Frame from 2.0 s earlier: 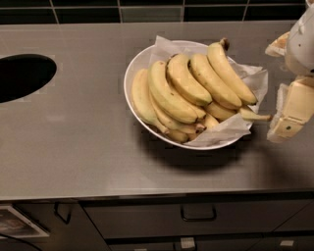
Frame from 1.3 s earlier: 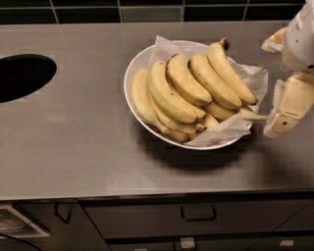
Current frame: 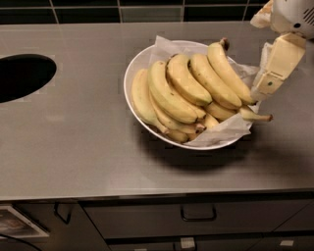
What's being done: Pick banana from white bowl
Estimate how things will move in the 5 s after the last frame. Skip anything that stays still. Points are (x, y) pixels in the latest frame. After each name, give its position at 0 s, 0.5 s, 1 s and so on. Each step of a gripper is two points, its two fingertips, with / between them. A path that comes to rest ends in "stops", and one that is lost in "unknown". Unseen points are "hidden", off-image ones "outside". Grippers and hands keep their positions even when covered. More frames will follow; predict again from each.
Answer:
cream robot gripper: (255, 96)/(252, 23) (248, 92)/(252, 22) (242, 88)/(254, 21) (233, 84)/(251, 23) (214, 77)/(246, 25) (209, 72)/(249, 26) (205, 69)/(246, 27) (203, 60)/(252, 25) (203, 55)/(259, 26) (199, 54)/(261, 28) (190, 49)/(256, 31)

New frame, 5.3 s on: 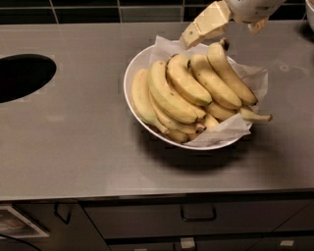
cream robot gripper: (184, 46)/(253, 32) (182, 47)/(252, 35) (181, 49)/(251, 40) (180, 52)/(249, 46) (182, 52)/(251, 50) (191, 51)/(249, 50) (194, 50)/(249, 48) (194, 51)/(247, 48) (197, 52)/(244, 50) (198, 52)/(242, 49) (200, 52)/(241, 49)

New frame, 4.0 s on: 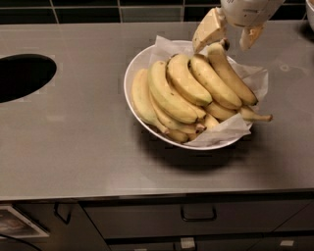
cream robot gripper: (197, 52)/(244, 50) (198, 52)/(242, 49) (200, 52)/(241, 49) (200, 52)/(239, 49) (199, 53)/(240, 51) (199, 54)/(240, 52) (201, 53)/(242, 51) (205, 51)/(245, 49) (205, 52)/(244, 50) (203, 55)/(242, 53) (204, 56)/(233, 53)

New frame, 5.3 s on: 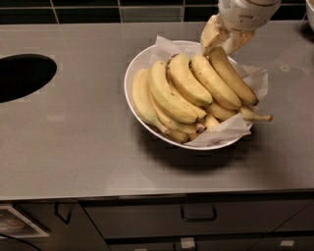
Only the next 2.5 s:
yellow banana: (232, 75) (232, 67) (233, 60) (236, 51) (242, 44) (249, 45)
cream robot gripper: (206, 55)/(224, 53) (212, 46)/(230, 44) (217, 36)/(235, 34) (225, 25)/(243, 24) (235, 17)/(254, 15) (244, 13)/(265, 11)

